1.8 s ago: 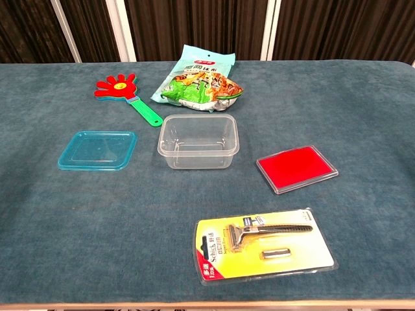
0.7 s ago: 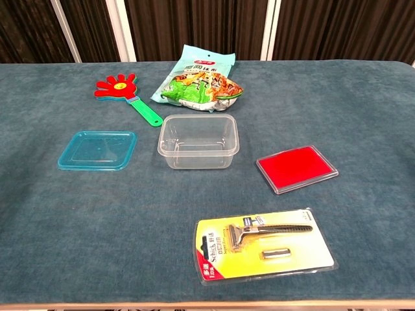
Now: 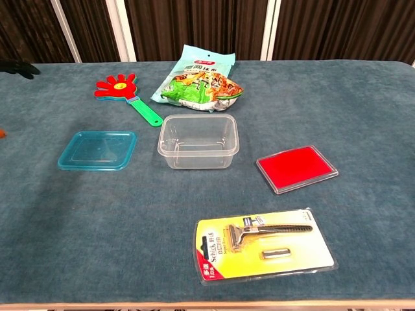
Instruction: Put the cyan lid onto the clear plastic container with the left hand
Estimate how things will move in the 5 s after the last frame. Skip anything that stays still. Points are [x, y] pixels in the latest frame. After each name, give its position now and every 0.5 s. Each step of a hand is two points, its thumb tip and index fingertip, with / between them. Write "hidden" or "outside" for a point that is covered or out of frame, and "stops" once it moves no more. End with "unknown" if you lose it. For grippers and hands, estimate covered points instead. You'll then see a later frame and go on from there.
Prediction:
cyan plastic lid: [98, 150] [98, 150] [98, 150] [98, 150] [98, 150] [97, 149] [95, 146] [95, 136] [118, 111] [163, 103] [187, 110]
left robot hand: [5, 135]/[32, 78] [50, 156]/[76, 104] [76, 167]/[102, 117] [83, 172]/[110, 122] [87, 175]/[111, 127] [86, 174]/[109, 129] [84, 171]/[106, 126] [86, 161]/[106, 115] [109, 135]/[127, 90] [157, 129]/[168, 83] [184, 137]/[191, 89]

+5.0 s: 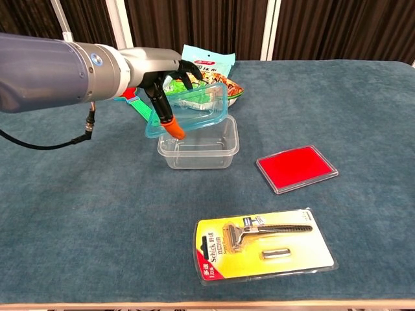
cyan plastic lid: [187, 110] [195, 118] [196, 123] [198, 126] [199, 127] [199, 130] [199, 130] [198, 131] stops
left robot hand: [184, 137]/[191, 89] [190, 145]/[196, 97] [192, 149]/[198, 101] [194, 153]/[200, 104] [196, 155]/[201, 106] [197, 157]/[201, 109] [198, 156]/[200, 108] [196, 158]/[199, 110] stops

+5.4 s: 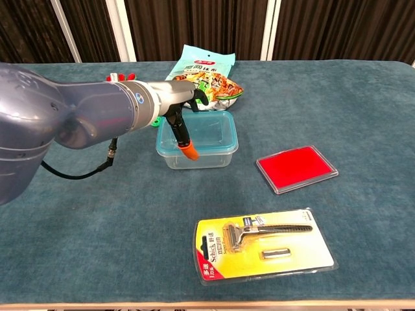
left robot hand: [196, 159]/[196, 111] [197, 159]/[196, 112] [197, 159]/[196, 112] [195, 160]/[196, 113] [191, 162]/[197, 112] [193, 160]/[201, 103] [210, 129]/[220, 75] [216, 89]/[220, 78] [216, 93]/[218, 91] [220, 105]/[222, 104] [227, 112]/[229, 110]

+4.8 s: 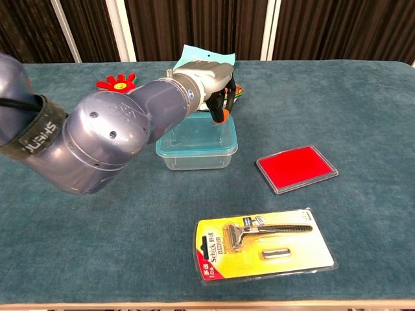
left robot hand: [227, 112]/[228, 111] [228, 111]/[229, 110] [225, 113]/[226, 112] [224, 117]/[225, 115] [223, 118]/[225, 116] [228, 113]/[229, 112] [231, 112]/[233, 112] [226, 124]/[229, 124] [223, 132]/[226, 132] [226, 140]/[228, 139] [227, 145]/[230, 144]

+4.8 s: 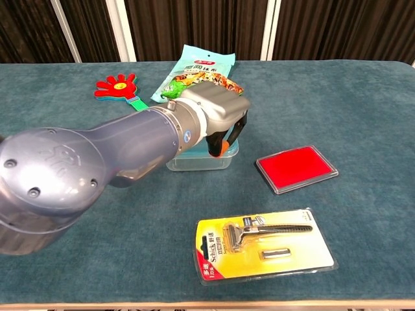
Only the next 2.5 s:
left robot hand: [227, 144]/[230, 143] [227, 146]/[230, 145] [229, 148]/[232, 147] [227, 148]/[231, 147] [220, 103]/[220, 92] [90, 72]/[100, 29]

